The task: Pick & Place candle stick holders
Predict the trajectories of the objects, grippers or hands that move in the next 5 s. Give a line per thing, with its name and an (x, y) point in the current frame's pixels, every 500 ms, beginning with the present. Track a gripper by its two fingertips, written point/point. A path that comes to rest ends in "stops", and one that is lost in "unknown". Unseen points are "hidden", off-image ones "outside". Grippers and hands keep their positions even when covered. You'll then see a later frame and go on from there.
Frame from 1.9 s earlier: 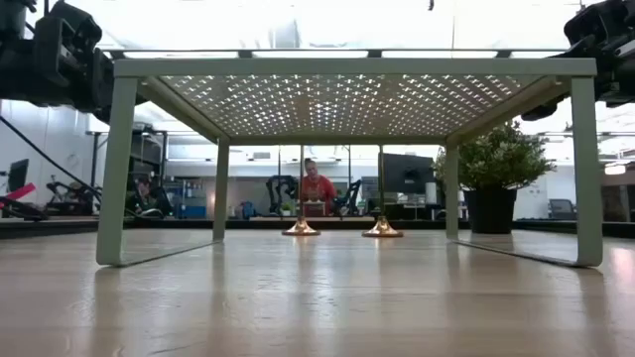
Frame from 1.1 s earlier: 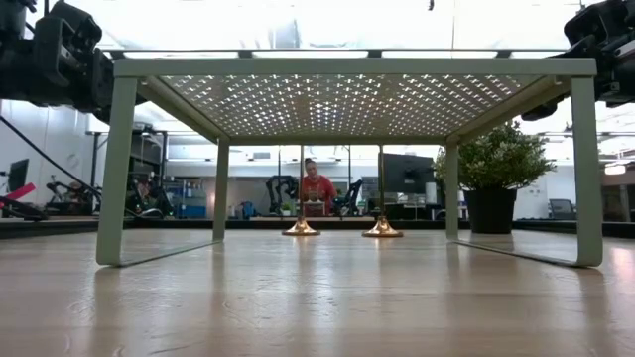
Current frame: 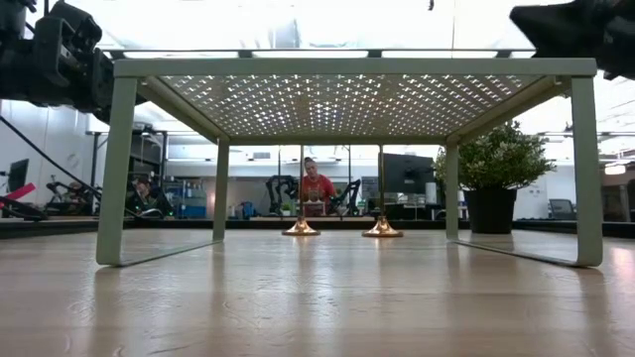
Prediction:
robot's right gripper: (499, 31)/(499, 31) (438, 89)/(439, 91) (391, 114)/(397, 118) (382, 144)/(390, 146) (372, 154)/(381, 156) (372, 150)/(379, 152) (372, 148)/(376, 148) (374, 146)/(374, 146) (374, 147)/(375, 147) (364, 142)/(373, 147) (359, 155)/(369, 158)

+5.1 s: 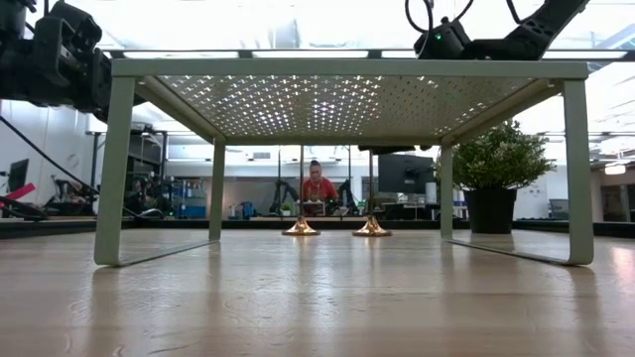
short gold candlestick holder: (371, 179) (374, 175) (376, 158) (388, 112) (412, 62) (428, 47) (433, 48) (433, 48) (431, 51) stops
robot's right gripper: (357, 155)/(366, 158) (359, 148)/(363, 149) (361, 136)/(363, 137) (375, 89)/(376, 90) (404, 33)/(405, 35) (414, 21)/(413, 24) (416, 25)/(415, 28) (416, 23)/(415, 26) (412, 30)/(411, 33) (414, 30)/(411, 38) (427, 24)/(420, 41)

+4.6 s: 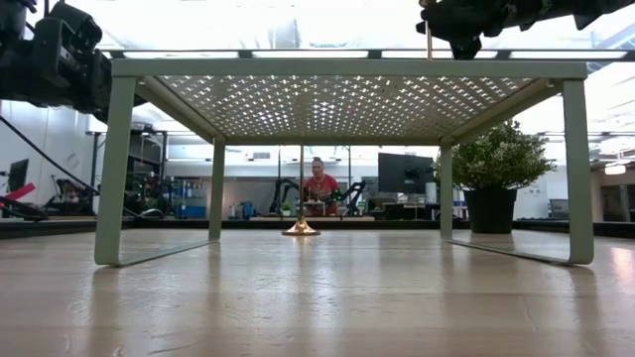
robot's right gripper: (415, 30)/(411, 40) (434, 20)/(425, 38) (448, 18)/(442, 37) (430, 63)/(430, 70) (412, 92)/(413, 99) (389, 117)/(392, 125) (369, 127)/(372, 136) (356, 133)/(358, 141) (338, 136)/(339, 144) (329, 125)/(327, 134) (317, 139)/(315, 146)

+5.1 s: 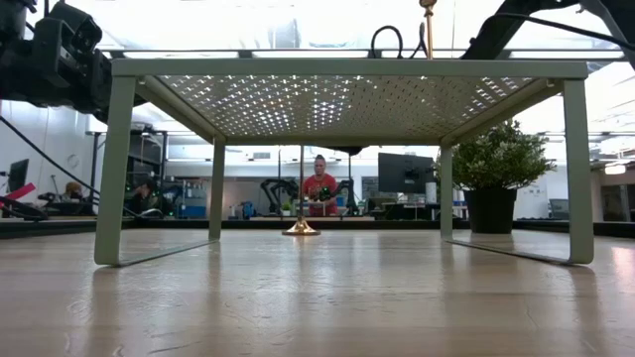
tall gold candlestick holder: (302, 169) (302, 169) (302, 169) (302, 165) (306, 143) (329, 86) (346, 56) (355, 60) (361, 54) (363, 48) (364, 46)
robot's right gripper: (314, 138)/(313, 146) (300, 133)/(299, 140) (294, 138)/(294, 143) (294, 133)/(294, 135) (299, 110)/(299, 110) (324, 44)/(324, 45) (344, 17)/(343, 18) (353, 14)/(352, 14) (357, 7)/(355, 7) outside/(360, 0) outside

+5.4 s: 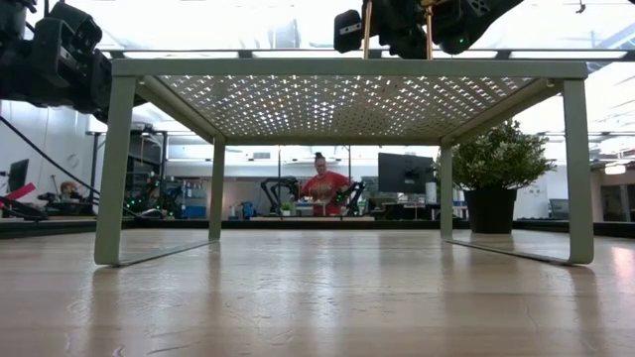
robot's right gripper: outside outside/(354, 2) (359, 5)/(345, 13) (362, 25)/(350, 34) outside outside outside outside (511, 3)/(511, 3) outside (621, 22)/(621, 22)

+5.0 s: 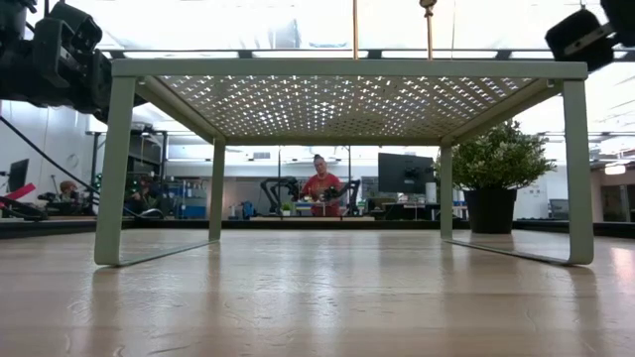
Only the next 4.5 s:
pink glass candlestick holder: hidden hidden hidden hidden hidden hidden hidden (582, 38) (546, 35) (485, 32)
robot's right gripper: (621, 22)/(621, 22) outside outside outside outside outside outside (625, 15)/(620, 16) (538, 25)/(534, 25) (482, 3)/(478, 4)

